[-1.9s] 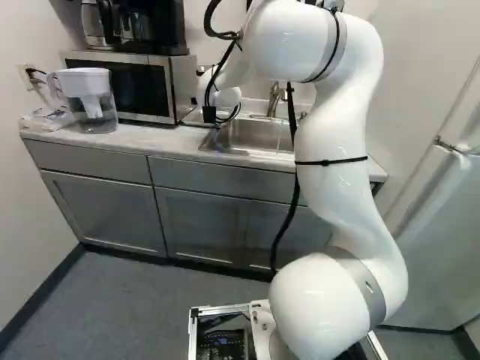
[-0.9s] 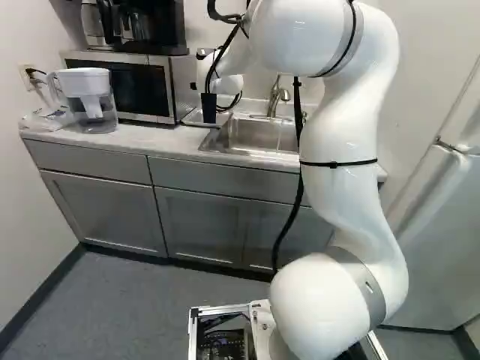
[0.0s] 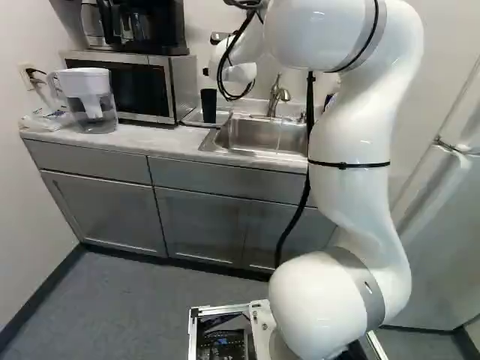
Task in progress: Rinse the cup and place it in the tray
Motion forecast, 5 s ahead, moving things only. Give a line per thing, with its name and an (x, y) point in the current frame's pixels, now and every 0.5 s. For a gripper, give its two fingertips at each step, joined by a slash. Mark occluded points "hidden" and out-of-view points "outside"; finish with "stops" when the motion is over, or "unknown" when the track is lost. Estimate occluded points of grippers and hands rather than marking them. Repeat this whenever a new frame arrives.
black two-finger gripper: (210, 70)/(237, 74) (220, 64)/(247, 67) (230, 63)/(257, 66) (240, 63)/(267, 66) (245, 64)/(272, 67) (248, 65)/(275, 68) (251, 67)/(278, 70) (252, 69)/(280, 72) (253, 71)/(280, 74) stops

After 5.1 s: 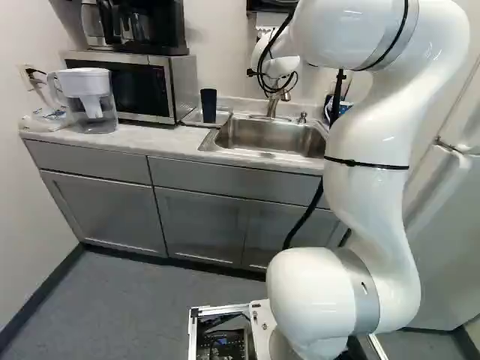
black two-finger gripper: (253, 73)/(282, 76) (255, 68)/(284, 71) (259, 68)/(289, 71) (264, 76)/(295, 79) (268, 83)/(300, 87) (269, 93)/(302, 97) (268, 105)/(302, 109) (268, 114)/(300, 118) stops

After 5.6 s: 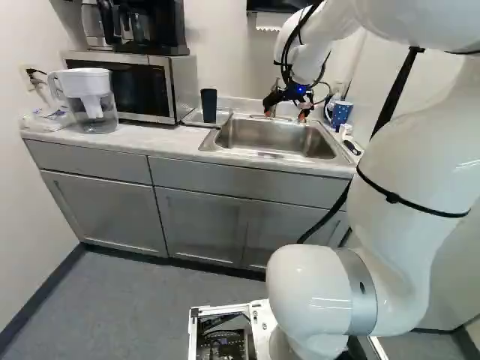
metal faucet handle: (275, 84) (276, 84) (275, 83) (270, 81) (256, 80) (249, 78) stops
black two-finger gripper: (268, 115)/(300, 119) (268, 115)/(300, 119) (267, 115)/(300, 119) (267, 115)/(300, 119) (267, 115)/(300, 119) (267, 115)/(300, 119) (267, 115)/(300, 119) (267, 115)/(300, 119) (265, 120)/(297, 124) (262, 124)/(294, 128) (259, 130)/(291, 133)

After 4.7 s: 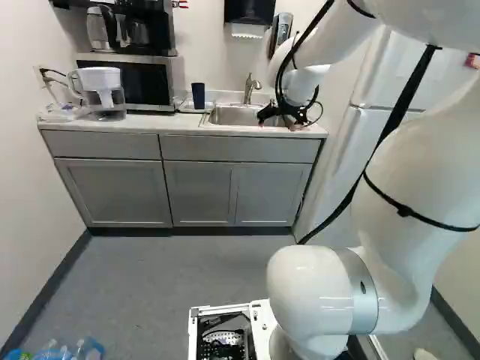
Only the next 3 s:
black two-finger gripper: (261, 126)/(293, 130) (257, 132)/(289, 136) (255, 139)/(288, 143) (253, 146)/(287, 150) (251, 154)/(286, 158) (251, 158)/(287, 163) (251, 160)/(287, 165)

